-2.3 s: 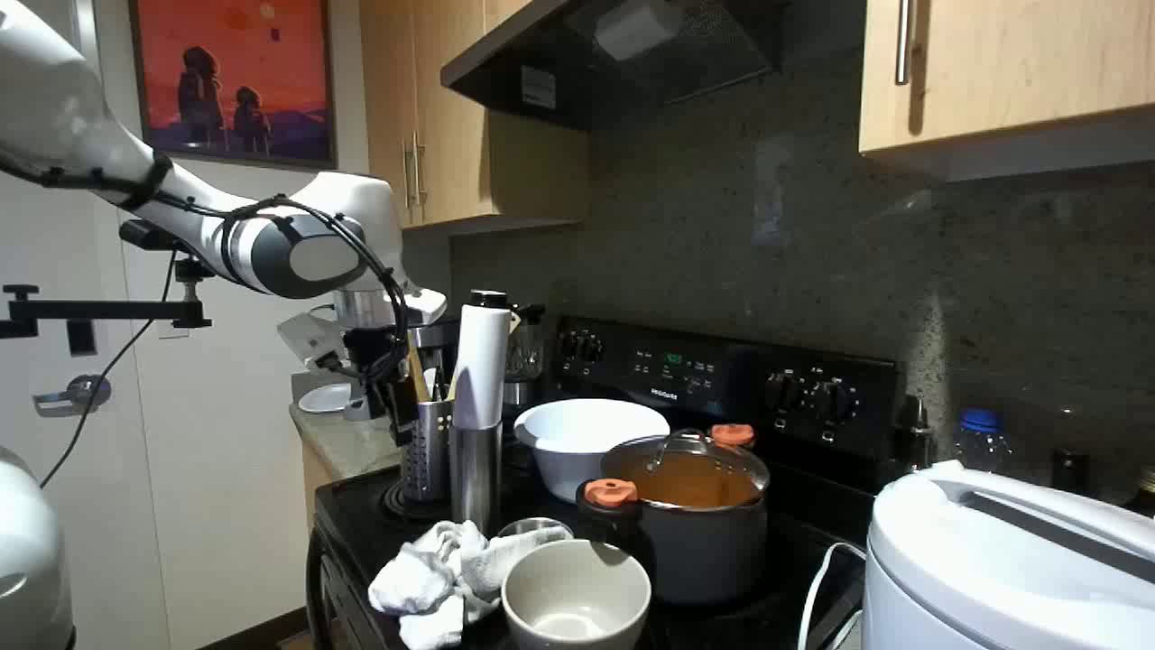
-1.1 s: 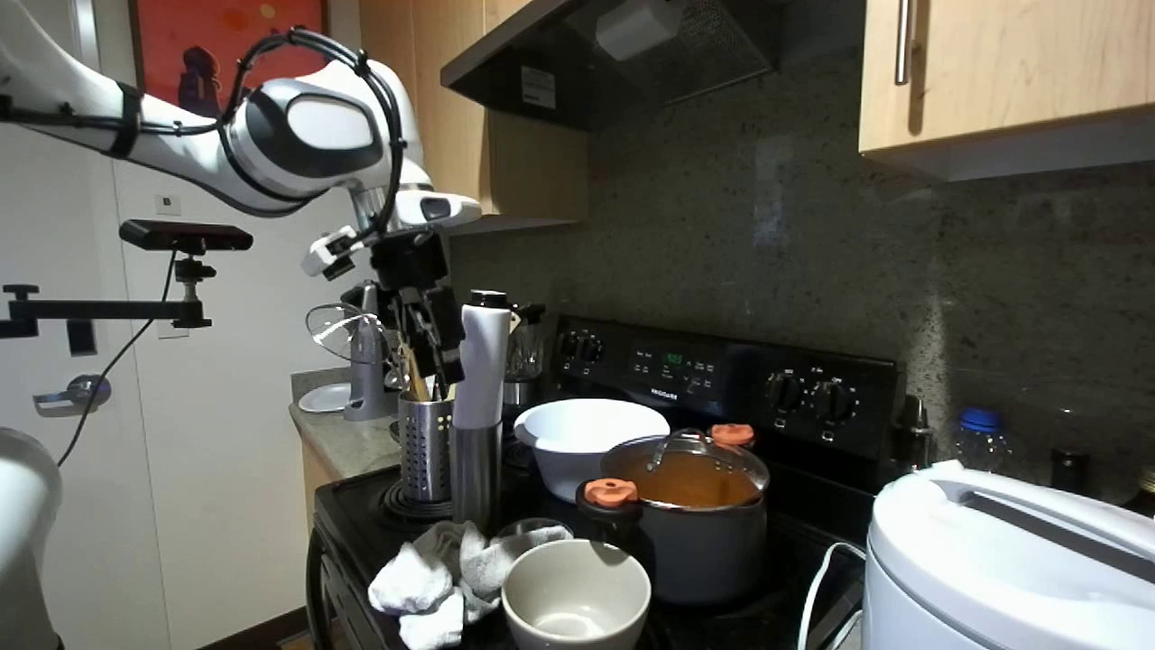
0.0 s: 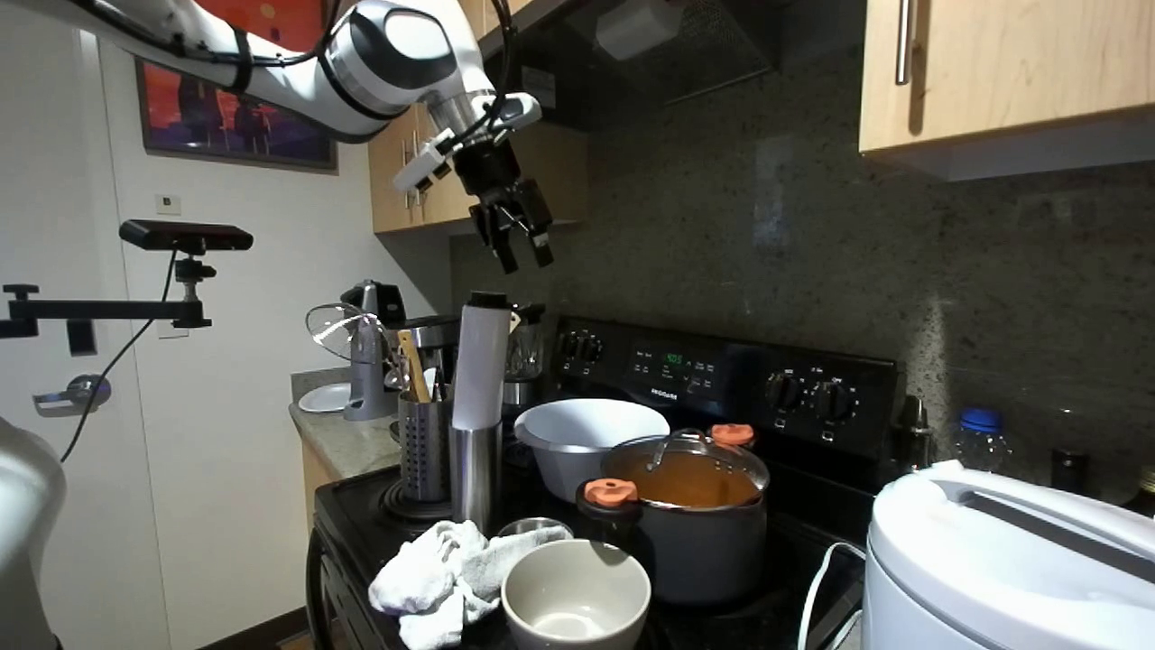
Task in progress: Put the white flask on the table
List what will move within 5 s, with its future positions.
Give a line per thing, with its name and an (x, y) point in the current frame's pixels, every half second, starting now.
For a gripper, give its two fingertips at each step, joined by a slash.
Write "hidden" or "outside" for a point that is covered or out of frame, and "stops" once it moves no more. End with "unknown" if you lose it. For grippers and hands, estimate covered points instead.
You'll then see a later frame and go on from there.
white flask with black cap: (482, 361) (482, 361) (482, 361) (482, 361) (482, 361) (482, 361) (482, 361) (482, 361) (482, 361) (483, 356) (494, 332)
gripper: (547, 264)/(514, 270) (552, 281)/(518, 285) (551, 275)/(517, 279) (544, 278)/(510, 282) (537, 284)/(504, 286) (532, 288)/(499, 291) (527, 298)/(494, 299) (523, 317)/(494, 316) (512, 327)/(501, 326) (504, 323)/(500, 322) (510, 291)/(505, 291)

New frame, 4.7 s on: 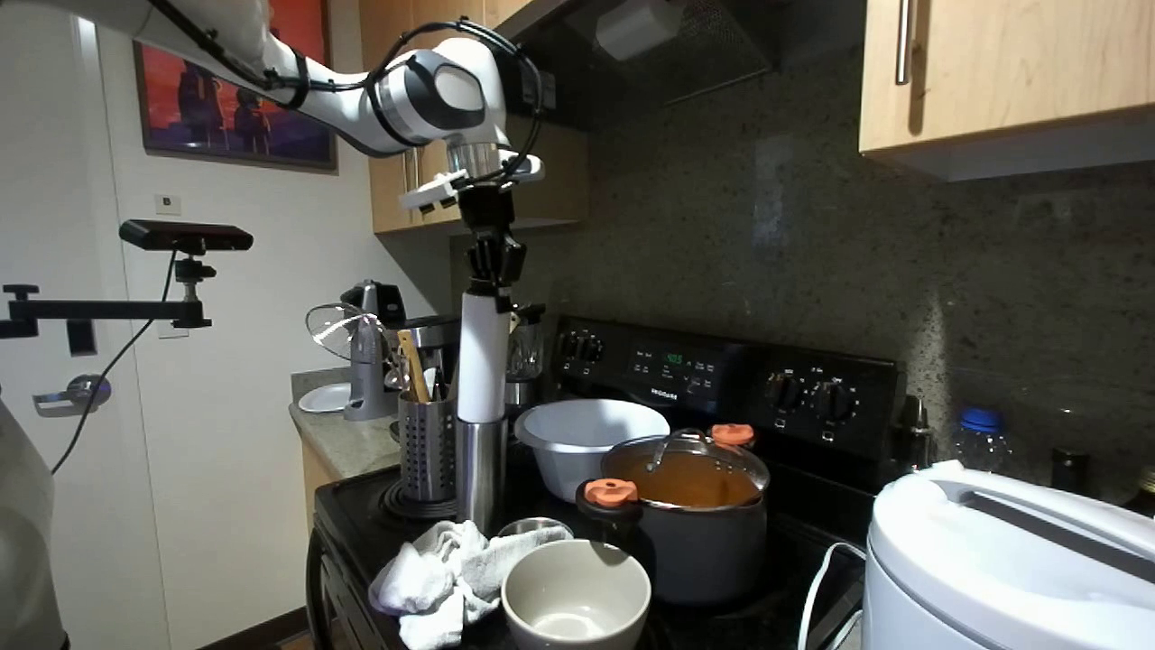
white flask with black cap: (484, 350) (502, 316) (527, 312) (545, 343) (552, 370) (548, 400) (545, 429) (547, 444) (547, 449) (547, 455) (541, 463)
gripper: (505, 312)/(501, 311) (519, 274)/(514, 274) (540, 265)/(535, 267) (554, 297)/(550, 298) (564, 322)/(559, 324) (560, 350)/(556, 351) (558, 380)/(553, 381) (556, 403)/(552, 403) (557, 408)/(553, 407) (558, 412)/(554, 412) (550, 424)/(546, 423)

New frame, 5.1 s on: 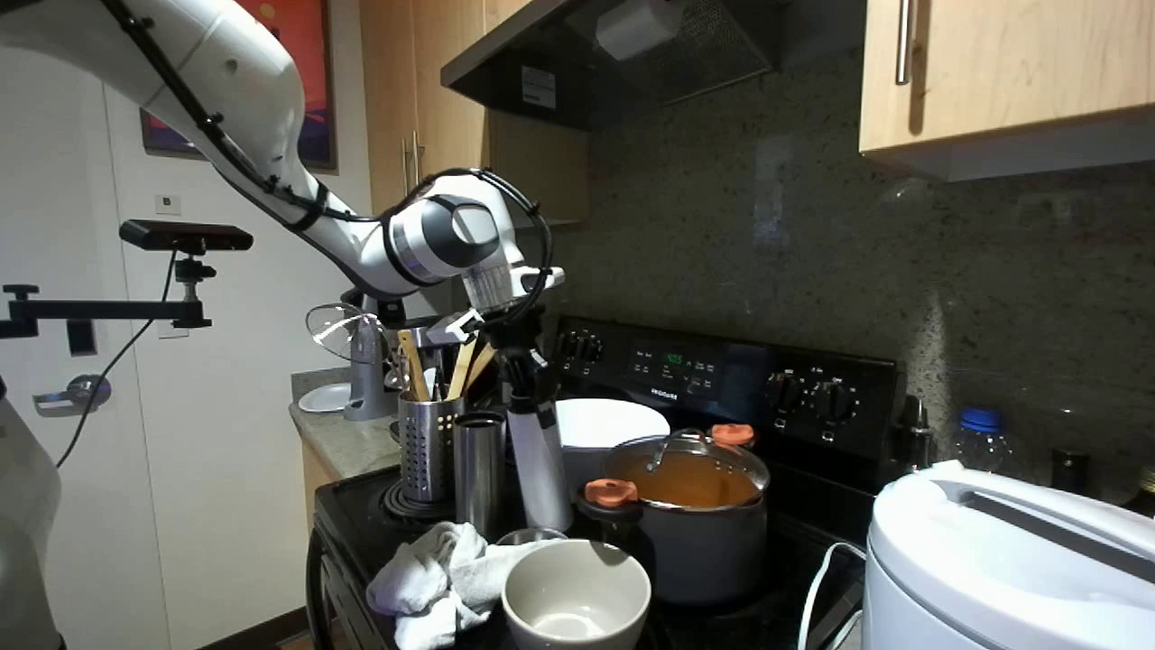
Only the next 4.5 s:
gripper: (549, 424)/(546, 423) (541, 407)/(538, 407) (532, 414)/(528, 413) (530, 419)/(526, 419) (530, 424)/(527, 424) (532, 428)/(524, 427) (542, 421)/(518, 419) (555, 393)/(527, 394) (563, 341)/(533, 346) (531, 315)/(497, 318)

